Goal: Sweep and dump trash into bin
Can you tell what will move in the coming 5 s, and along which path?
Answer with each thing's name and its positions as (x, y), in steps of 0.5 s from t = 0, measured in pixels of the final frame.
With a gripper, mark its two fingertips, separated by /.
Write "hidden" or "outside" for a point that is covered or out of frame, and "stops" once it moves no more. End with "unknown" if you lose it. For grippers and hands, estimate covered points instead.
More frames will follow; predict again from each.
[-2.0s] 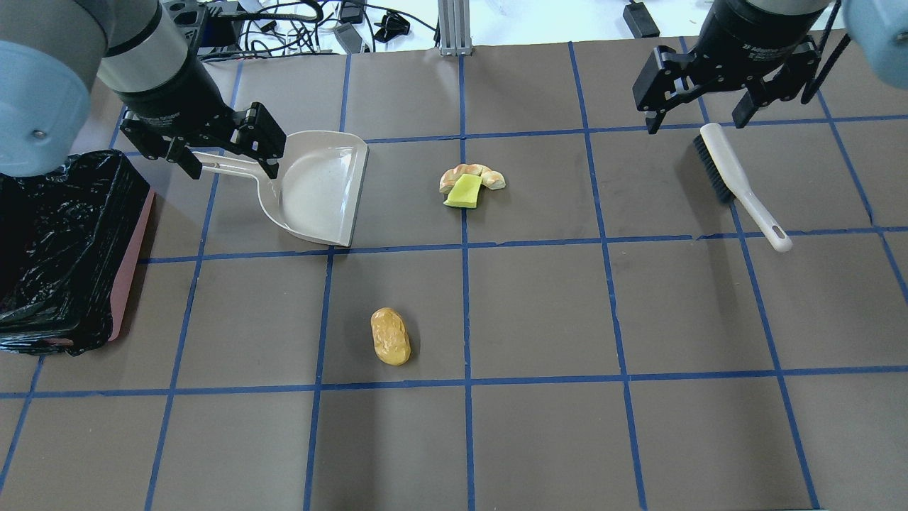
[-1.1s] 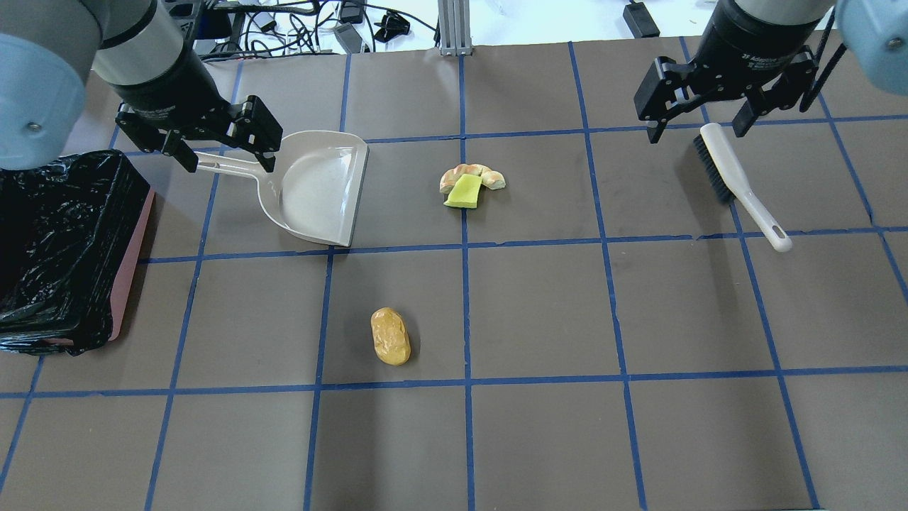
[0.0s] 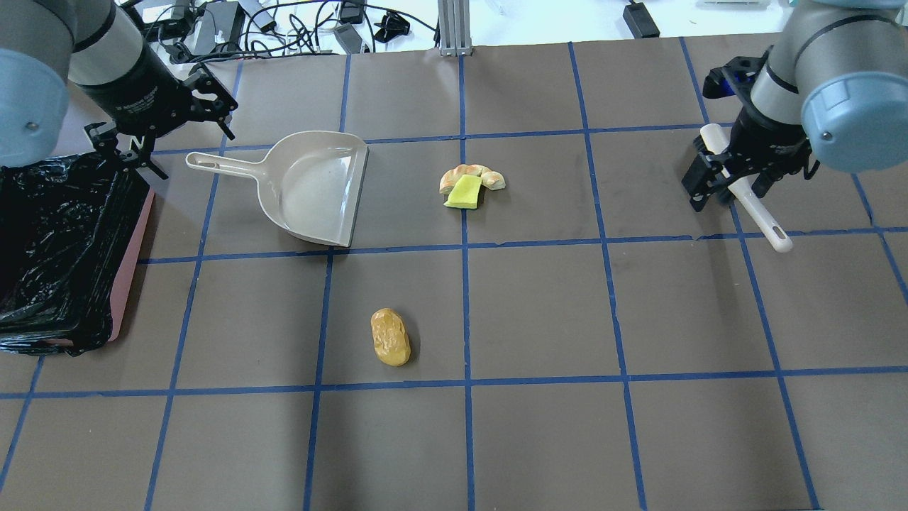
beige dustpan: (301, 185) (301, 185) (301, 185) (301, 185) (301, 185) (301, 185) (301, 185) (304, 180) (309, 173) (332, 176) (343, 176)
white hand brush with black bristles: (738, 182) (738, 182) (738, 182) (738, 182) (738, 182) (737, 182) (734, 172) (686, 163) (613, 173) (515, 192) (472, 207)
robot's left gripper: (177, 180)/(228, 136) (193, 183)/(221, 134) (213, 170)/(226, 123) (213, 174)/(221, 130) (216, 177)/(224, 135) (217, 183)/(225, 141) (214, 189)/(222, 148) (220, 184)/(225, 159) (229, 171)/(231, 156) (252, 166)/(256, 151) (265, 169)/(268, 154)
robot's right gripper: (727, 204)/(778, 191) (755, 223)/(798, 208) (752, 238)/(793, 224) (753, 243)/(782, 235) (760, 238)/(778, 233) (763, 237)/(777, 233) (763, 230)/(778, 226) (710, 215)/(726, 212) (603, 230)/(619, 229) (512, 251)/(527, 252) (481, 269)/(496, 270)

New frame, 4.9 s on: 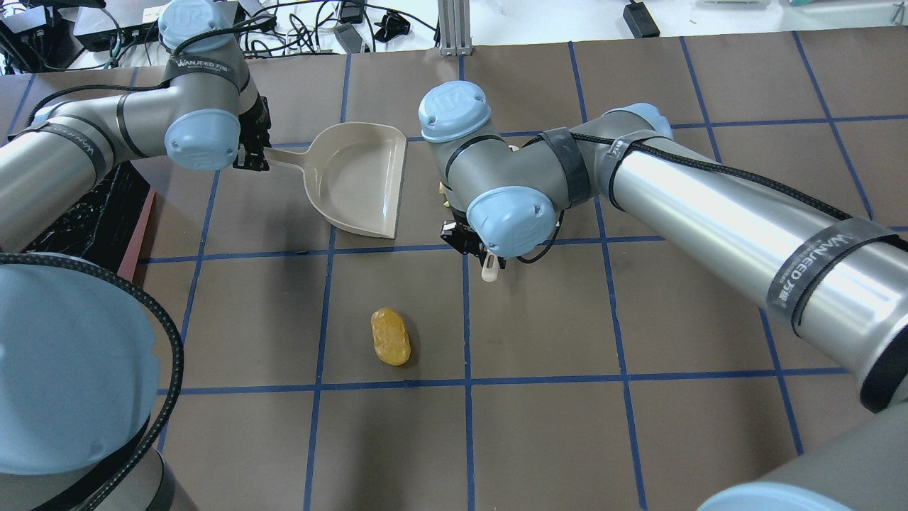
beige dustpan: (343, 176) (343, 176) (343, 176) (343, 176) (336, 184) (323, 220) (314, 257) (309, 278) stops
white hand brush with black bristles: (477, 202) (449, 219) (383, 214) (360, 201) (397, 191) (432, 261) (434, 342) (402, 381) (379, 374) (355, 345) (330, 307)
yellow sponge piece: (460, 192) hidden (345, 150) hidden (331, 156) (323, 189) (316, 226) (311, 247) (310, 251) hidden hidden
pale curved croissant: hidden hidden (379, 152) hidden (360, 170) (353, 204) (348, 229) (356, 261) stops
robot's left gripper: (264, 169)/(267, 153) (266, 170)/(269, 155) (266, 170)/(269, 155) (266, 169)/(269, 154) (256, 163)/(261, 148) (235, 186)/(243, 171) (232, 231)/(241, 215) (224, 257)/(232, 241) (224, 265)/(232, 249) stops
robot's right gripper: (487, 265)/(502, 265) (447, 280)/(461, 280) (389, 275)/(404, 272) (376, 265)/(391, 259) (416, 249)/(432, 246) (439, 318)/(456, 321) (409, 399)/(423, 410) (365, 438)/(376, 451) (344, 427)/(356, 438) (317, 398)/(333, 405) (305, 364)/(321, 369)

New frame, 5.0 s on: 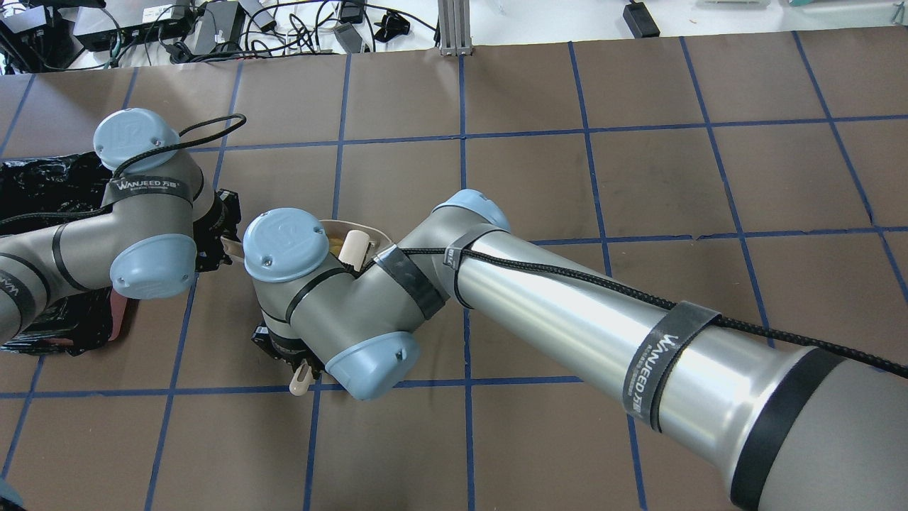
beige dustpan: (312, 281) (330, 287) (340, 274) (264, 206) (134, 200) (44, 195) (21, 179) (23, 160) (21, 149) (17, 146) (15, 142)
white hand brush with black bristles: (329, 305) (412, 257) (480, 202) (647, 151) (701, 160) (725, 169) (727, 171) (732, 172) stops
yellow sponge piece: hidden (333, 267) (339, 255) (267, 185) (147, 177) (57, 171) (29, 155) (31, 138) (26, 150) (21, 177) (16, 185)
pale curved croissant: (353, 260) (360, 267) (370, 254) (299, 186) (178, 180) (87, 176) (60, 164) (60, 146) (50, 165) (49, 239) (54, 278)
golden oval bread roll: hidden (332, 311) (334, 298) (247, 225) (115, 214) (21, 207) (2, 194) (4, 193) (26, 224) (24, 282) (10, 307)
robot's left gripper: (230, 262)/(238, 246) (248, 266)/(256, 249) (256, 245)/(264, 229) (188, 179)/(199, 162) (56, 156)/(71, 139) outside outside outside outside outside outside
robot's right gripper: (307, 363)/(323, 368) (383, 327)/(400, 331) (519, 240)/(536, 241) (646, 203)/(663, 203) (727, 216)/(743, 215) (738, 225)/(754, 223) (740, 226)/(756, 225) (749, 228)/(765, 227) stops

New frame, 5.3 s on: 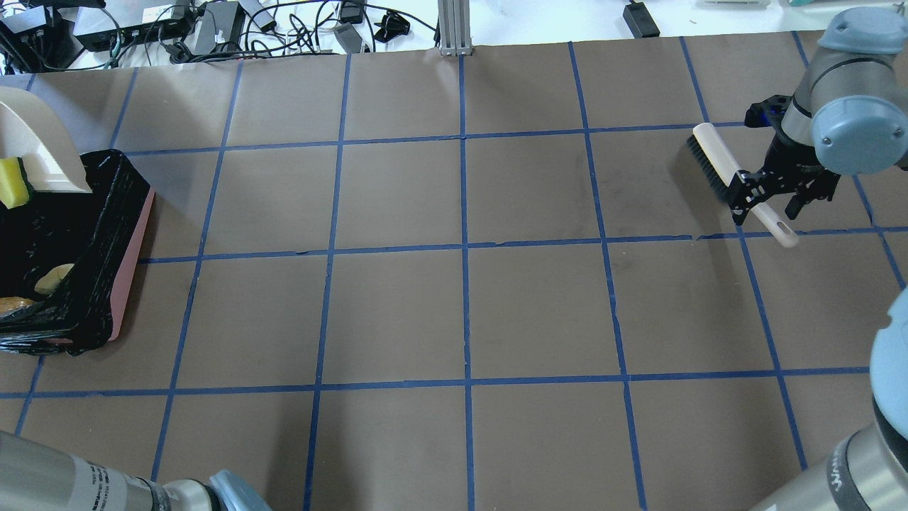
beige dustpan: (14, 139) (12, 137) (28, 141) (81, 136) (162, 117) (221, 131) (275, 154) (314, 172) stops
yellow sponge piece: (10, 183) (61, 203) (87, 204) stops
robot's left gripper: outside outside outside outside/(3, 16) (100, 61)/(111, 42) (189, 129)/(196, 112) (219, 154)/(224, 139) (232, 168)/(236, 154) stops
robot's right gripper: (740, 221)/(786, 216) (781, 144)/(845, 136) (819, 79)/(899, 68) (700, 97)/(784, 94) (630, 120)/(712, 120) (619, 135)/(697, 132) (617, 141)/(694, 137) (617, 133)/(695, 129) (612, 123)/(689, 120) (607, 116)/(683, 113) (608, 114)/(684, 111)

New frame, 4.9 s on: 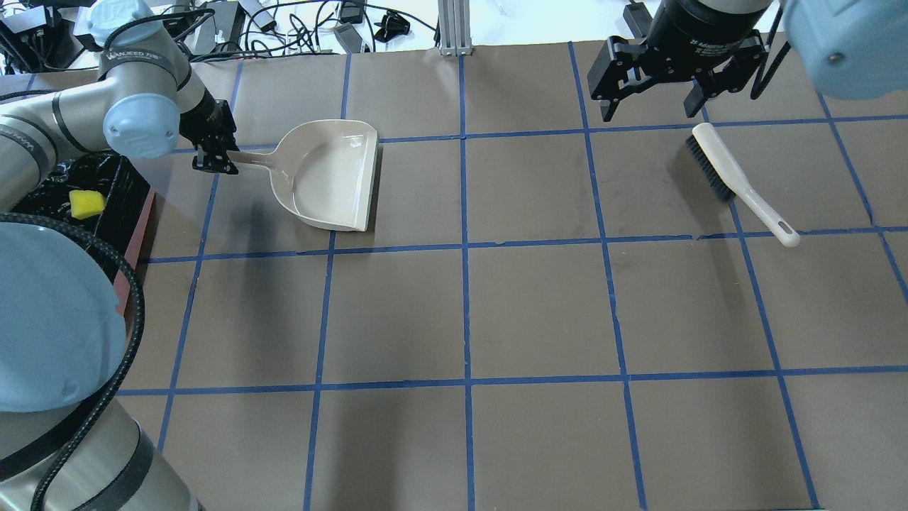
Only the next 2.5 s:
robot's left gripper: (234, 173)/(237, 159) (235, 175)/(239, 158) (232, 167)/(239, 146) (187, 123)/(232, 93) (169, 124)/(228, 105) (190, 131)/(258, 120)

